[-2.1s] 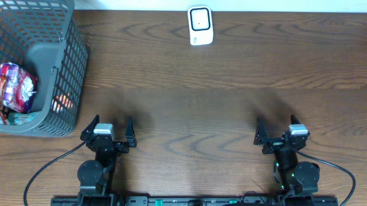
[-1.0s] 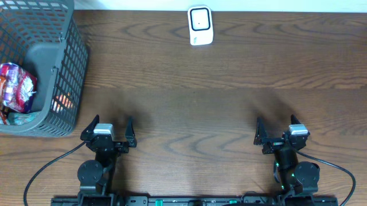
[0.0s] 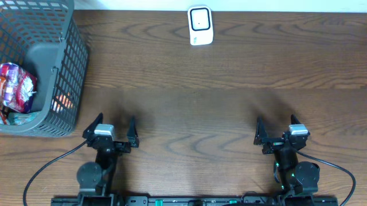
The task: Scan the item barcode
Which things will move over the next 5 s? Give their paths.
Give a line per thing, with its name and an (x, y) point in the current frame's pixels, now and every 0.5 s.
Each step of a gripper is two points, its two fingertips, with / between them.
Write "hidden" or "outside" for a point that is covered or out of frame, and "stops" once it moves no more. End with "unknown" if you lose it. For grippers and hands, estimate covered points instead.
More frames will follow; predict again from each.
robot's left gripper: (102, 112)/(133, 116) (76, 101)/(120, 109) (65, 18)/(112, 30) outside outside/(3, 47) outside/(30, 72) (13, 82)/(30, 80) (23, 76)/(24, 76) outside outside/(30, 70) (18, 83)/(20, 82)

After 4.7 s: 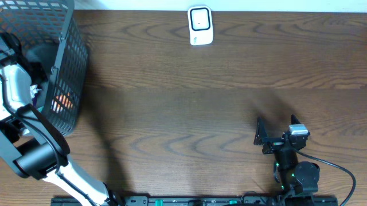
red and purple package: (24, 85) (21, 84) (71, 50) (126, 32) (187, 70) (186, 80) stops
robot's left gripper: (4, 84)/(34, 78) (9, 74)/(12, 73) outside (137, 32)/(139, 31) (178, 70)/(192, 63) (109, 3)/outside outside/(5, 47) (37, 97)/(48, 71) (55, 108)/(61, 84) (61, 102)/(62, 100) outside

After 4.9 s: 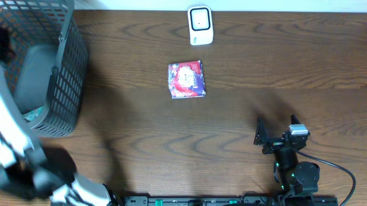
small orange packet: hidden hidden (158, 73) (152, 78) (145, 82) (142, 84) stops
teal packet: (30, 115) (30, 115) (30, 115) (30, 115) (30, 115) (30, 115) (30, 115) (32, 97) (36, 58) (41, 19) (111, 49)
robot's left gripper: outside (131, 38)/(136, 37) (157, 75)/(169, 77) (107, 21)/(137, 19) outside/(20, 49) outside/(13, 88) (17, 129)/(30, 105) (29, 127)/(34, 117) (23, 101)/(24, 99) (13, 18)/(16, 15) (162, 45)/(166, 45)

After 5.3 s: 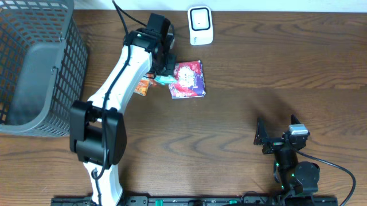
red and purple package: (186, 80) (196, 81) (207, 84) (208, 85) (208, 85) (208, 85) (208, 85) (208, 85) (212, 61) (216, 36) (211, 23)
teal packet: (165, 76) (174, 84) (180, 87) stops
red-brown candy bar: (148, 73) (155, 80) stops
robot's left gripper: (163, 67)/(166, 68) (171, 79)/(182, 80) (162, 67)/(186, 71) (77, 30)/(107, 21) (38, 33)/(67, 17) stops
robot's right gripper: (259, 118)/(290, 116) (259, 118)/(290, 116) (259, 118)/(290, 116) (259, 118)/(290, 116) (264, 113)/(296, 110) (269, 90)/(310, 79) (228, 61)/(251, 50) (217, 81)/(230, 84) (211, 87)/(211, 87) (223, 36)/(223, 36) (217, 26)/(217, 26)

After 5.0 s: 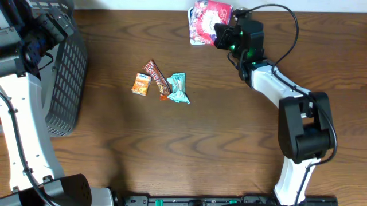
red and purple package: (210, 22) (208, 26) (267, 48) (327, 70) (350, 79) stops
teal packet: (178, 88) (178, 88) (178, 88) (178, 88) (178, 88) (178, 88) (178, 88) (182, 68) (191, 16) (198, 14) (216, 13)
robot's right gripper: (217, 26)/(217, 26) (216, 29)/(216, 29) (316, 31)/(316, 31) (357, 61)/(366, 80) (298, 21)/(308, 32) (188, 64)/(202, 62) (172, 88)/(183, 85) (181, 74)/(182, 74) (196, 23)/(196, 23) (197, 21)/(198, 21) (232, 18)/(232, 18)

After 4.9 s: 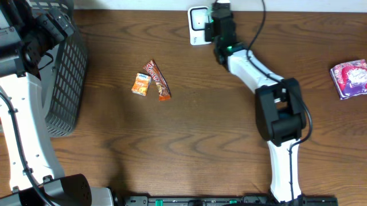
teal packet: (216, 13) hidden (332, 58) (325, 53) stops
red-brown candy bar: (158, 80) (158, 80) (158, 80) (158, 80) (158, 80) (158, 80) (157, 82) (176, 77) (202, 77) (217, 84) (226, 82)
robot's right gripper: (220, 20)/(221, 20) (326, 28)/(327, 29) (334, 49)/(348, 62) (324, 9)/(339, 20) (200, 54)/(216, 52) (160, 78)/(173, 70) (162, 86)/(167, 82) (177, 77)/(178, 77) (206, 86)/(206, 86) (214, 89)/(214, 89) (226, 84)/(226, 84)

